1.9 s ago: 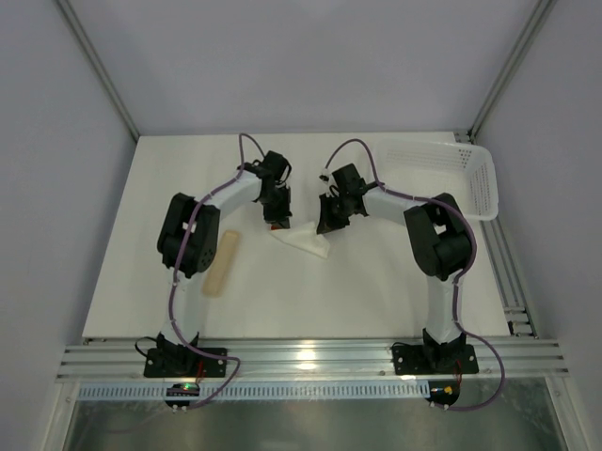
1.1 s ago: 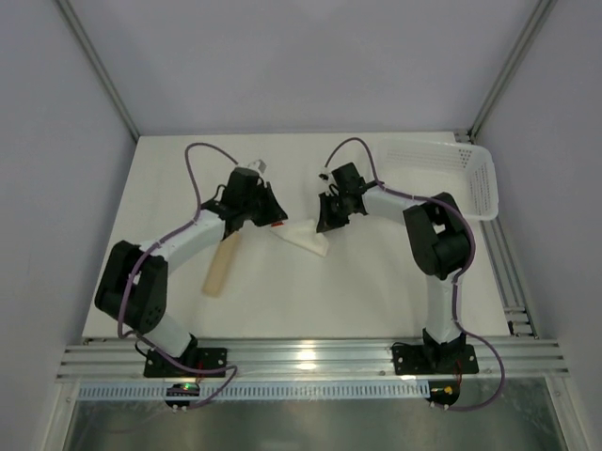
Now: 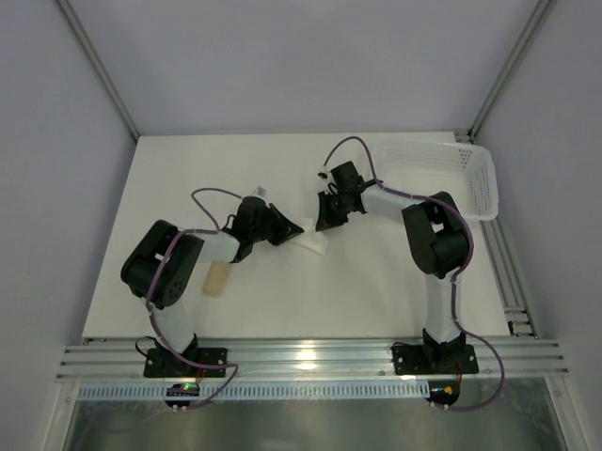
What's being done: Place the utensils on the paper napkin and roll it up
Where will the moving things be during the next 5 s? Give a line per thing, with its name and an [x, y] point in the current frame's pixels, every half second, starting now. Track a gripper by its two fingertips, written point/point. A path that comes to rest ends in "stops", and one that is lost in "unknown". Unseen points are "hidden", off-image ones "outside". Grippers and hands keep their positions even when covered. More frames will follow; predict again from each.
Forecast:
robot's right gripper: [318, 230]/[318, 230] [318, 230]/[318, 230] [317, 230]/[317, 230] [317, 230]/[317, 230] [317, 229]/[317, 229] [317, 230]/[317, 230] [314, 222]/[324, 221] [310, 225]/[310, 225] [292, 246]/[292, 246] [294, 248]/[294, 248] [300, 254]/[300, 254]

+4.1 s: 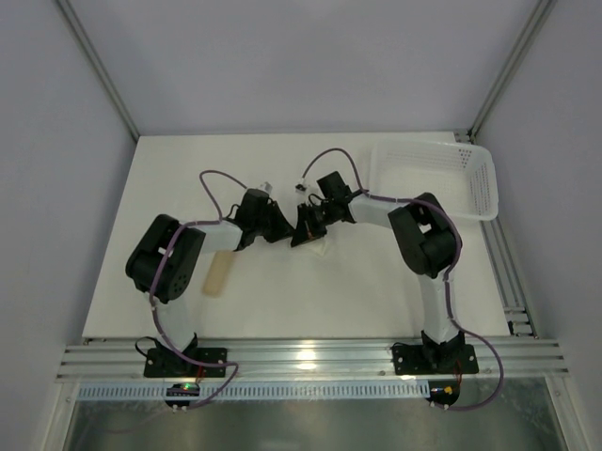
robot's right gripper: [292, 246]/[292, 246] [296, 249]/[296, 249] [301, 257]/[301, 257] [307, 263]/[307, 263] [313, 250]/[313, 250] [307, 239]/[307, 239] [316, 244]/[316, 244] [328, 235]/[336, 235] [327, 234]/[342, 234] [323, 233]/[335, 234] [319, 239]/[326, 239]

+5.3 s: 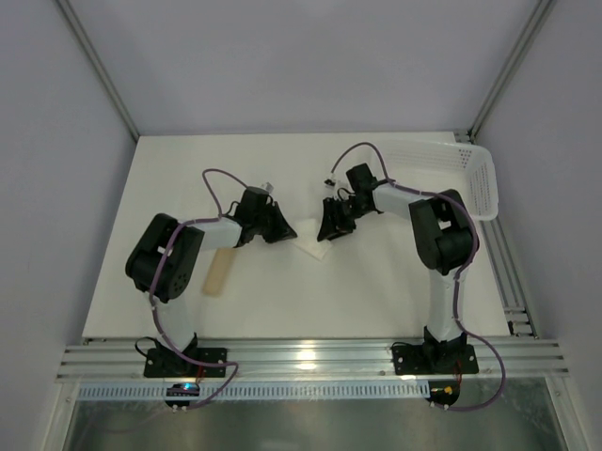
white napkin roll with utensils: [305, 236] [304, 238] [301, 244] [301, 243] [301, 241] [297, 237] [296, 243] [295, 239] [293, 236] stops
robot's left gripper: [296, 236]/[296, 236] [295, 237]/[295, 237] [291, 244]/[292, 243] [287, 244]/[292, 242] [276, 258]/[286, 254] [276, 258]/[290, 250] [283, 247]/[294, 237] [285, 243]/[294, 235] [286, 240]/[294, 232] [286, 241]/[294, 232] [288, 236]/[296, 227]
robot's right gripper: [318, 240]/[324, 240] [317, 243]/[318, 243] [316, 249]/[316, 249] [316, 248]/[316, 248] [315, 246]/[315, 246] [311, 242]/[311, 242] [307, 245]/[307, 245] stops

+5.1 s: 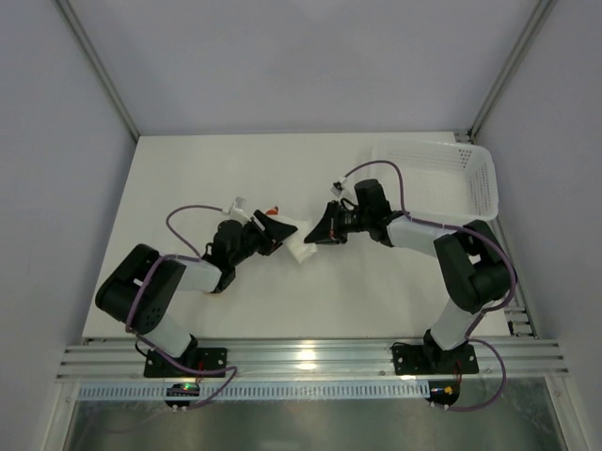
robot's right gripper: [306, 241]/[306, 241] [307, 244]/[307, 244] [306, 238]/[317, 242] [308, 228]/[322, 225] [299, 235]/[314, 231] [296, 237]/[309, 234] [295, 240]/[308, 237] [293, 233]/[306, 230] [291, 229]/[305, 225] [289, 231]/[302, 227] [289, 234]/[302, 229]

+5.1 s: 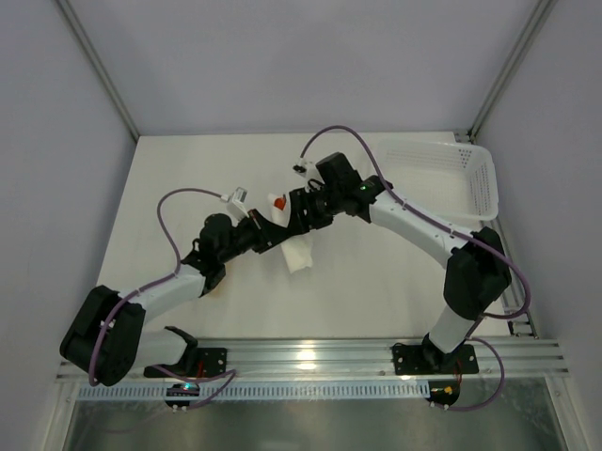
white napkin roll with utensils: [293, 235] [293, 238] [293, 236] [294, 233] [294, 230] [294, 227] [295, 225] [295, 225] [296, 228] [300, 225] [307, 222]
robot's left gripper: [292, 232]/[293, 231] [293, 235]/[294, 235] [294, 233]/[295, 233] [295, 228]/[296, 228] [297, 228]/[297, 228] [297, 225]/[298, 224] [298, 223]/[298, 223] [296, 226]/[300, 224] [293, 230]/[299, 227] [277, 235]/[286, 234] [260, 246]/[267, 243]
robot's right gripper: [288, 234]/[301, 229] [287, 239]/[298, 235] [295, 248]/[305, 245] [292, 247]/[297, 245] [294, 246]/[296, 245] [294, 241]/[295, 241] [293, 240]/[293, 240] [293, 240]/[293, 240] [295, 243]/[295, 244] [299, 241]/[299, 241] [305, 238]/[305, 238]

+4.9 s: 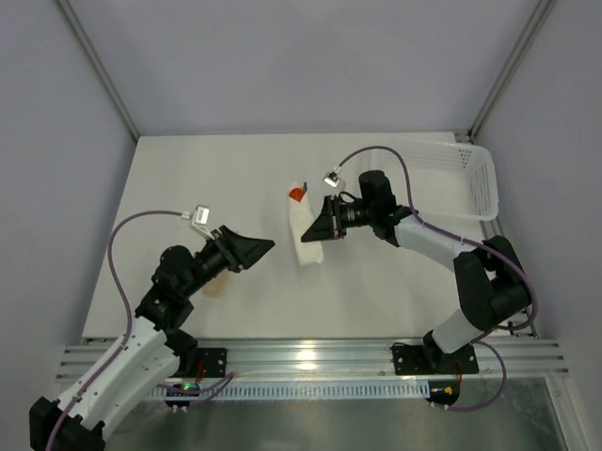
white napkin roll with utensils: [305, 225] [318, 212] [348, 175] [386, 149] [417, 148] [437, 169] [431, 171] [426, 171] [423, 169] [417, 175] [416, 175]
robot's left gripper: [264, 243]/[272, 241] [244, 256]/[251, 251] [243, 259]/[252, 253] [249, 255]/[259, 248] [258, 252]/[268, 244] [266, 249]/[275, 240] [271, 248]/[280, 240] [273, 247]/[283, 238] stops
robot's right gripper: [303, 238]/[304, 238] [316, 225]/[316, 225] [341, 185]/[342, 185] [371, 153]/[371, 154] [404, 148]/[404, 149] [424, 168]/[424, 169] [418, 171]/[418, 172] [413, 168]/[413, 169] [411, 169]/[411, 169] [405, 175]/[405, 176] [403, 174]/[403, 176]

